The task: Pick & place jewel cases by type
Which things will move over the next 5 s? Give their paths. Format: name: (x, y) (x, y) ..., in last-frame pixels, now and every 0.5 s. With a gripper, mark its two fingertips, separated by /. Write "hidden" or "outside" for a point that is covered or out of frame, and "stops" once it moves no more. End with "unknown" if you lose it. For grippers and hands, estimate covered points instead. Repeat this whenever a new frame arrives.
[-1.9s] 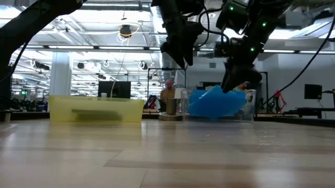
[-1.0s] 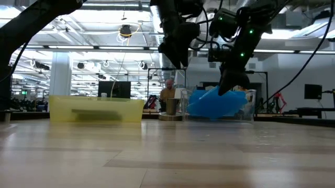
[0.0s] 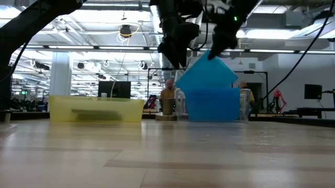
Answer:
blue jewel case: (207, 79) (209, 56) (210, 62) (210, 69) (211, 77) (212, 87) (214, 92) (215, 96) (216, 99) (213, 102) (213, 102)
blue jewel case: (213, 104) (213, 103) (212, 108) (212, 112) (211, 115) stops
robot's left gripper: (178, 69)/(183, 67) (177, 69)/(183, 67) (177, 69)/(183, 67) (177, 69)/(183, 67) (176, 68)/(181, 65) (174, 69)/(179, 66) stops
robot's right gripper: (209, 64)/(209, 63) (209, 37)/(209, 37) (209, 33)/(210, 33) (212, 34)/(212, 34) (211, 58)/(211, 58) (214, 72)/(213, 71) (219, 78)/(217, 77) (227, 83)/(220, 78) (235, 85)/(229, 79) (234, 76)/(236, 76) (220, 53)/(225, 59)

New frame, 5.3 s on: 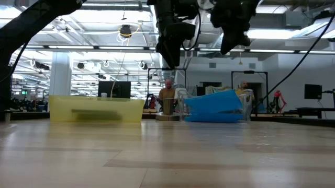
blue jewel case: (213, 102) (213, 102) (212, 103) (213, 107) (215, 112) stops
robot's left gripper: (172, 69)/(176, 66) (165, 69)/(168, 66) (165, 65)/(169, 61) (165, 65)/(169, 61) (165, 55)/(166, 48) (177, 13)/(177, 1) (169, 32)/(171, 19) (125, 39)/(127, 27) (101, 29)/(99, 14) (85, 47)/(86, 33) (80, 52)/(82, 40)
robot's right gripper: (222, 55)/(223, 56) (225, 81)/(225, 81) (226, 94)/(226, 94) (227, 97)/(227, 97) (227, 80)/(227, 80) (239, 35)/(239, 35) (252, 25)/(252, 25) (251, 10)/(251, 10) (253, 1)/(253, 1) (256, 32)/(256, 32) (261, 70)/(261, 70)

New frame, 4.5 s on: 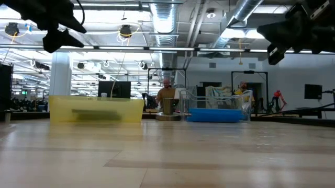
robot's left gripper: (85, 47)/(86, 33) (80, 52)/(82, 40) (85, 50)/(86, 38) (88, 48)/(85, 34) (95, 47)/(91, 33) (93, 54)/(89, 44) stops
robot's right gripper: (256, 32)/(256, 32) (261, 70)/(261, 70) (267, 84)/(267, 84) (274, 91)/(274, 91) stops

